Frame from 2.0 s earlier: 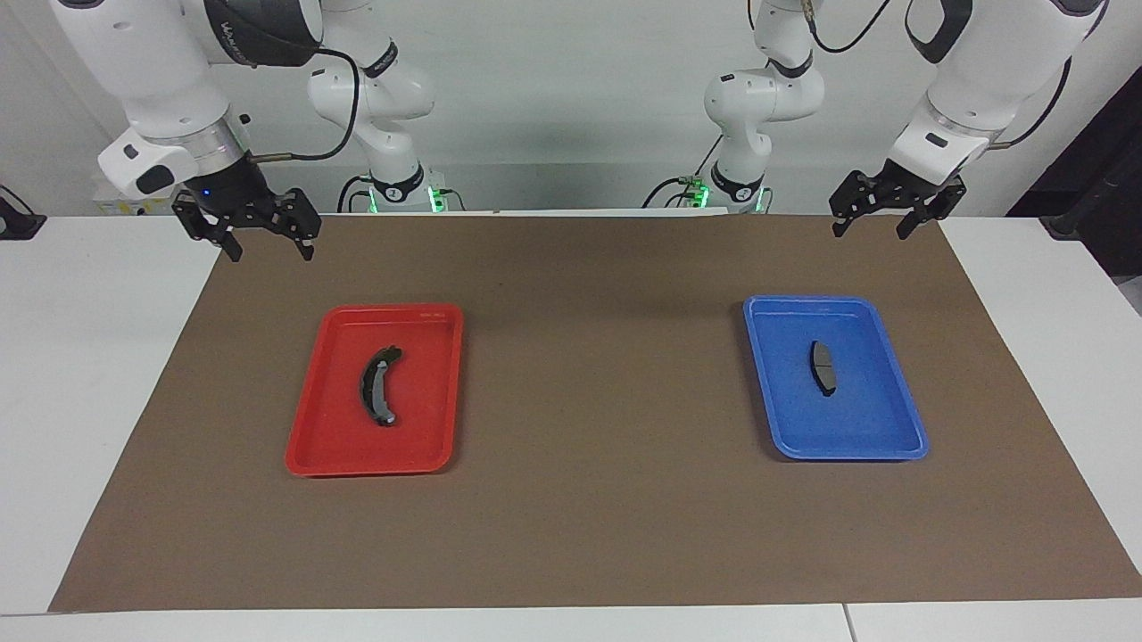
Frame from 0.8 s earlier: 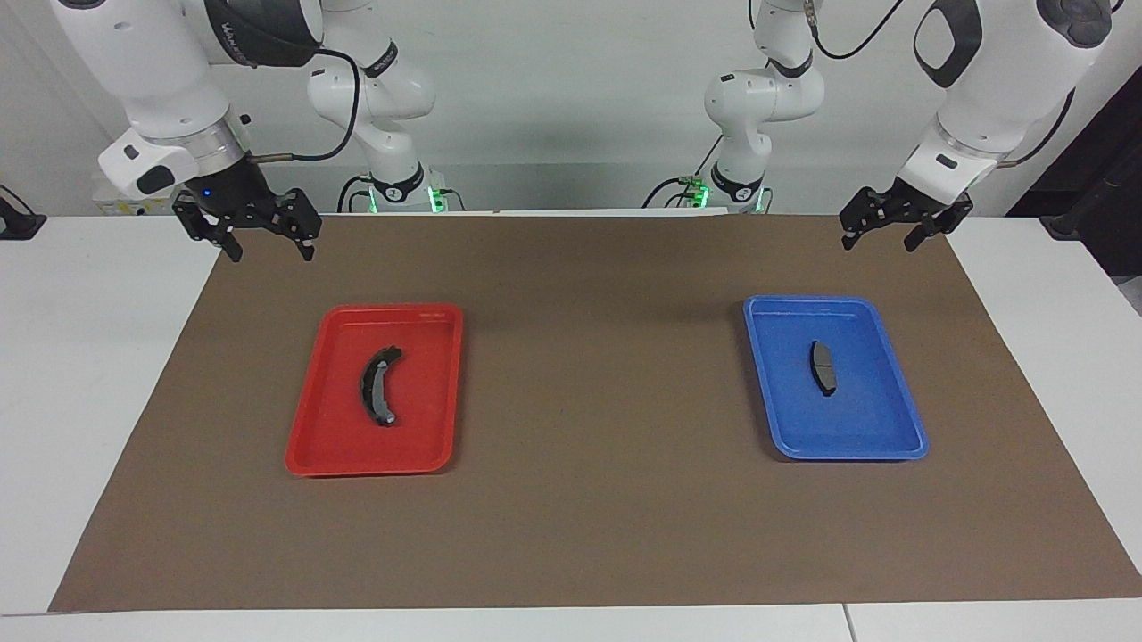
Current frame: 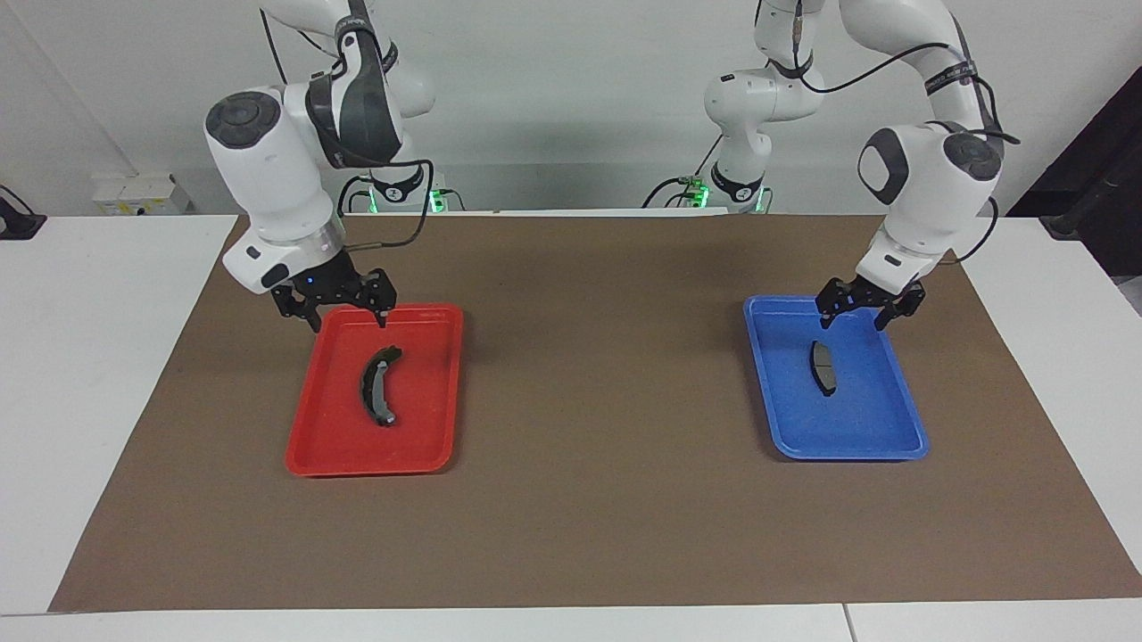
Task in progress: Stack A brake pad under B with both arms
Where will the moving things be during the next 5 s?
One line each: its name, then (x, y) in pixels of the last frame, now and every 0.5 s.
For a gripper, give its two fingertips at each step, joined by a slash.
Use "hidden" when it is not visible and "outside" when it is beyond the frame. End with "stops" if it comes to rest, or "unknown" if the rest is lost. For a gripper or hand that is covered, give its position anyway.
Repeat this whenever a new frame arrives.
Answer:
long curved brake pad: (378, 385) (378, 385) (378, 385) (378, 385) (378, 385) (378, 385) (378, 385) (365, 376) (351, 362) (344, 354) (341, 351)
small dark brake pad: (823, 367) (823, 367) (823, 367) (823, 367) (819, 366) (783, 360) (679, 336) (602, 320) (564, 348) (563, 362) (562, 368)
robot's left gripper: (826, 329)/(876, 330) (807, 361)/(853, 362) (802, 373)/(845, 373) (813, 374)/(835, 374) (819, 368)/(838, 368) (794, 360)/(814, 359) (668, 339)/(689, 336) (590, 324)/(611, 321) (553, 355)/(572, 352) (549, 368)/(568, 365) (550, 377)/(569, 373)
robot's right gripper: (322, 331)/(381, 328) (341, 356)/(394, 353) (351, 371)/(398, 369) (347, 381)/(391, 380) (354, 382)/(389, 381) (359, 383)/(385, 382) (361, 382)/(383, 382) (349, 369)/(372, 367) (334, 352)/(359, 350) (325, 345)/(350, 343) (320, 340)/(345, 338)

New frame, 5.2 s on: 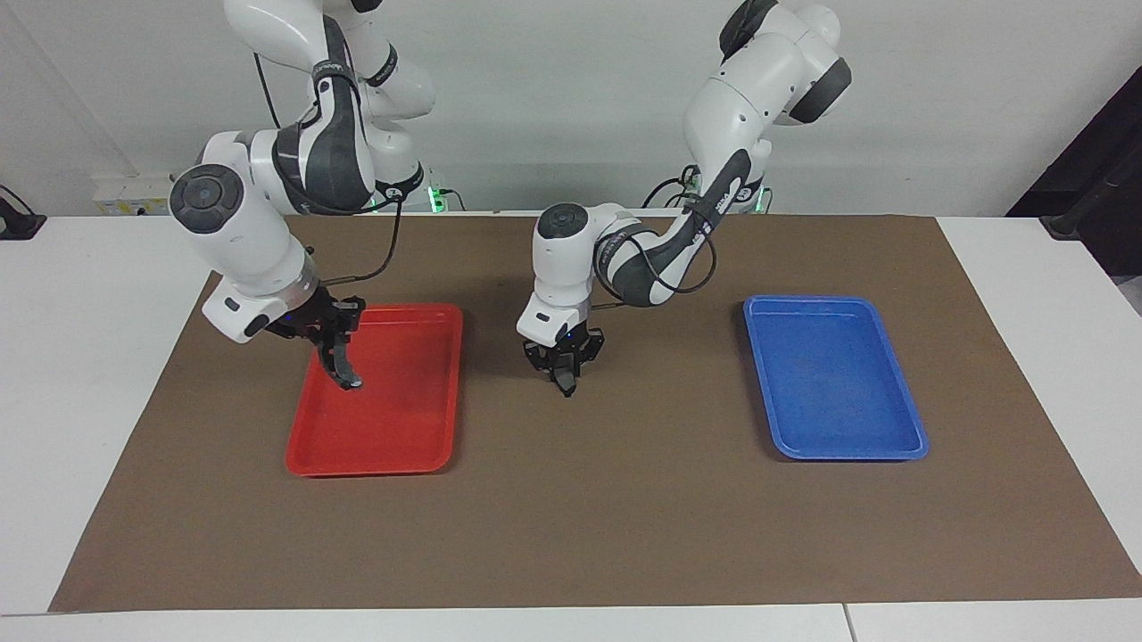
long curved brake pad: (341, 351) (367, 351) (450, 348) (537, 351) (563, 362) stops
robot's left gripper: (552, 382)/(575, 377) (569, 379)/(617, 364) (658, 319)/(714, 307) (823, 264)/(884, 258) stops
robot's right gripper: (320, 340)/(345, 338) (328, 340)/(354, 337) (437, 338)/(462, 333) (526, 348)/(548, 342) (543, 363)/(564, 358) (541, 366)/(561, 361) (540, 365)/(561, 361) (541, 363)/(562, 359) (543, 361)/(563, 357) (521, 359)/(570, 349) (402, 334)/(457, 335)

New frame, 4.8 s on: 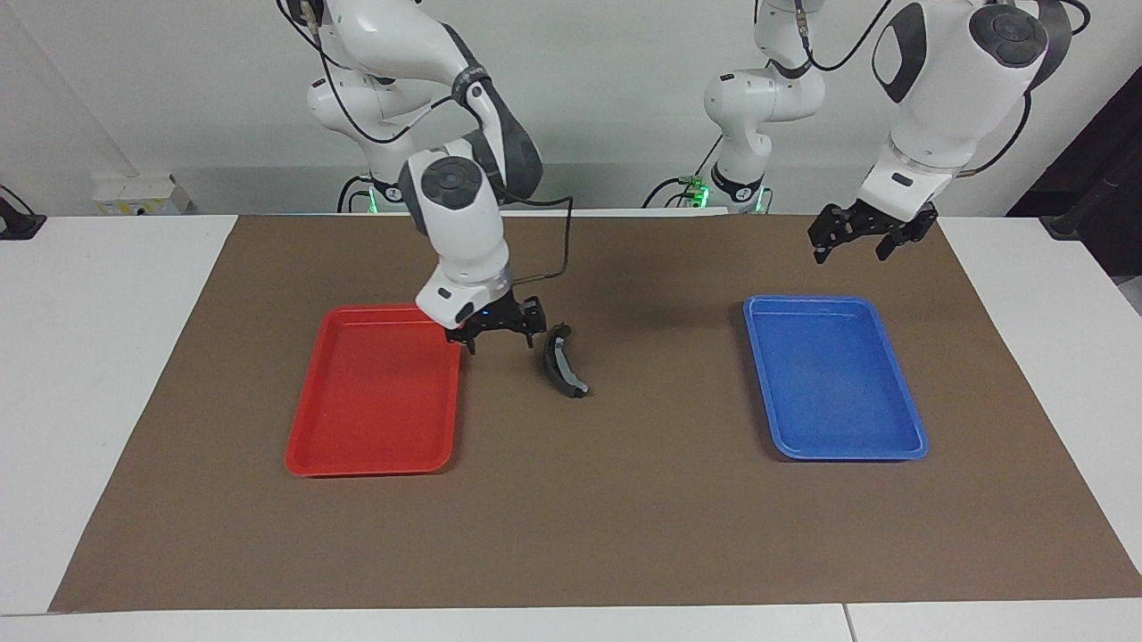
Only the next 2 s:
robot's right gripper: (474, 351)/(527, 345) (331, 300)/(388, 303) (267, 252)/(329, 254) (248, 246)/(310, 249) (225, 236)/(288, 240)

